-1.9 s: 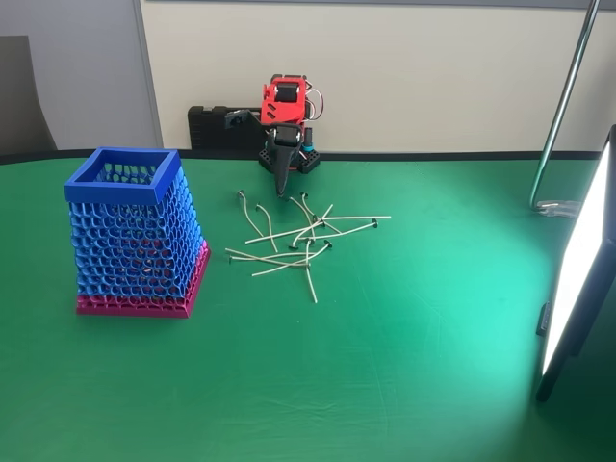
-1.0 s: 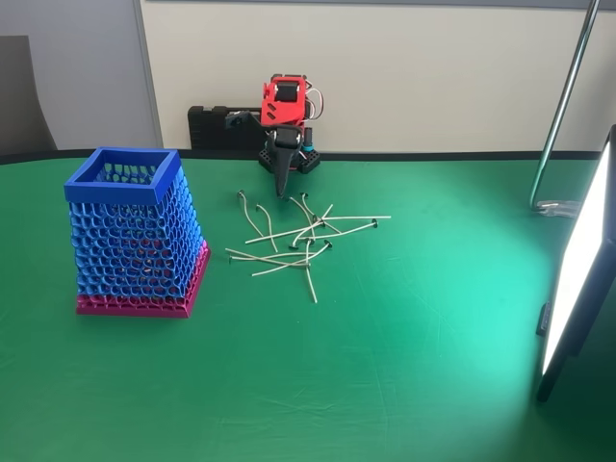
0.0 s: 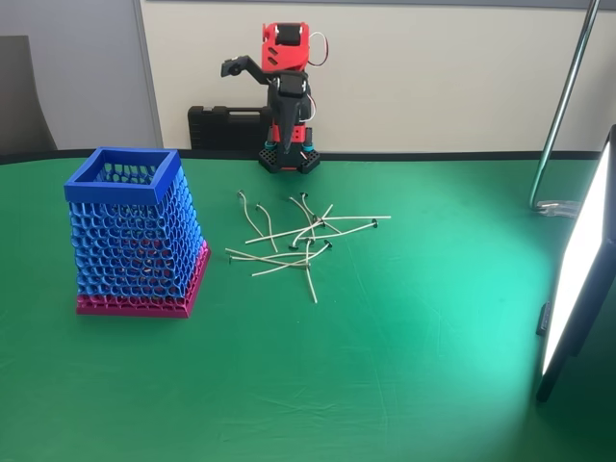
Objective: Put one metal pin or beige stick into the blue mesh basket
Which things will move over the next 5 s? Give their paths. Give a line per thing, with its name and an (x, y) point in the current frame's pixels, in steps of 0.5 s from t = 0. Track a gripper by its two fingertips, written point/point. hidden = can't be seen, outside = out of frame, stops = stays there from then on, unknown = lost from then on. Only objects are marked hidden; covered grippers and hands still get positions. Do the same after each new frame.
gripper: (286, 154)/(286, 153) (286, 175)/(286, 175) (299, 196)/(299, 196) (316, 210)/(316, 210) (316, 221)/(316, 221) (311, 227)/(310, 229) (310, 230)/(308, 232) (310, 234)/(308, 237) stops

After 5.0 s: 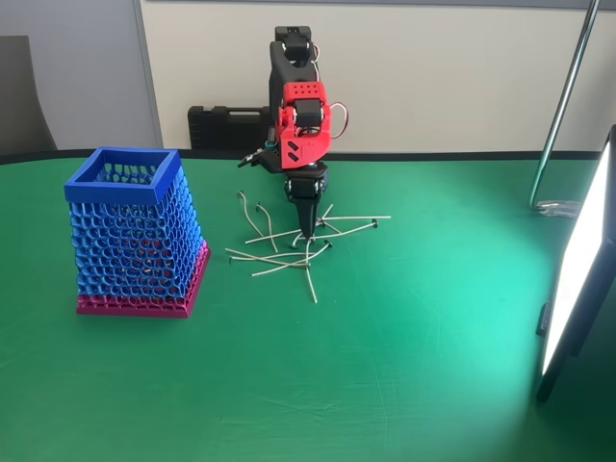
beige stick with metal base: (310, 270) (310, 270) (311, 265) (311, 261) (316, 224) (296, 137) (253, 98) (185, 81) (134, 87) (105, 104) (143, 217)
beige stick with metal base: (268, 260) (268, 260) (269, 257) (269, 256) (288, 243) (288, 190) (264, 234) (253, 262) stops
gripper: (310, 237)/(308, 240) (307, 239)/(305, 242) (309, 240)/(308, 241) (309, 239)/(309, 240) (307, 215)/(307, 215) (293, 161)/(292, 160) (253, 127)/(253, 126) (185, 112)/(185, 111) (124, 113)/(123, 112) (114, 136)/(113, 135) (123, 143)/(120, 138)

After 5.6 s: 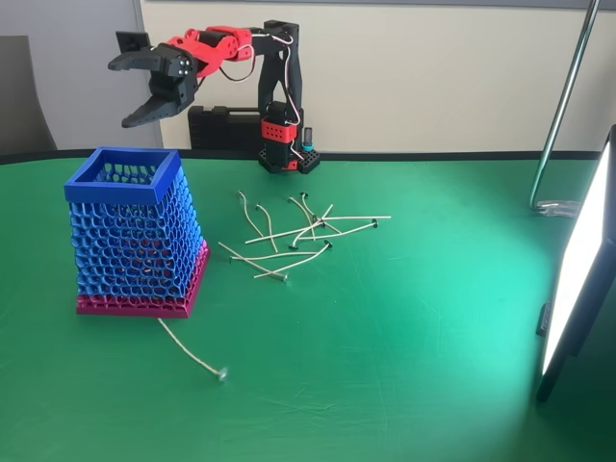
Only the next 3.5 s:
gripper: (121, 122)/(101, 67) (127, 120)/(126, 118) (199, 115)/(199, 114) (263, 118)/(263, 117) (282, 148)/(282, 148) (281, 163)/(281, 163) (281, 193)/(281, 192) (280, 197)/(280, 196)

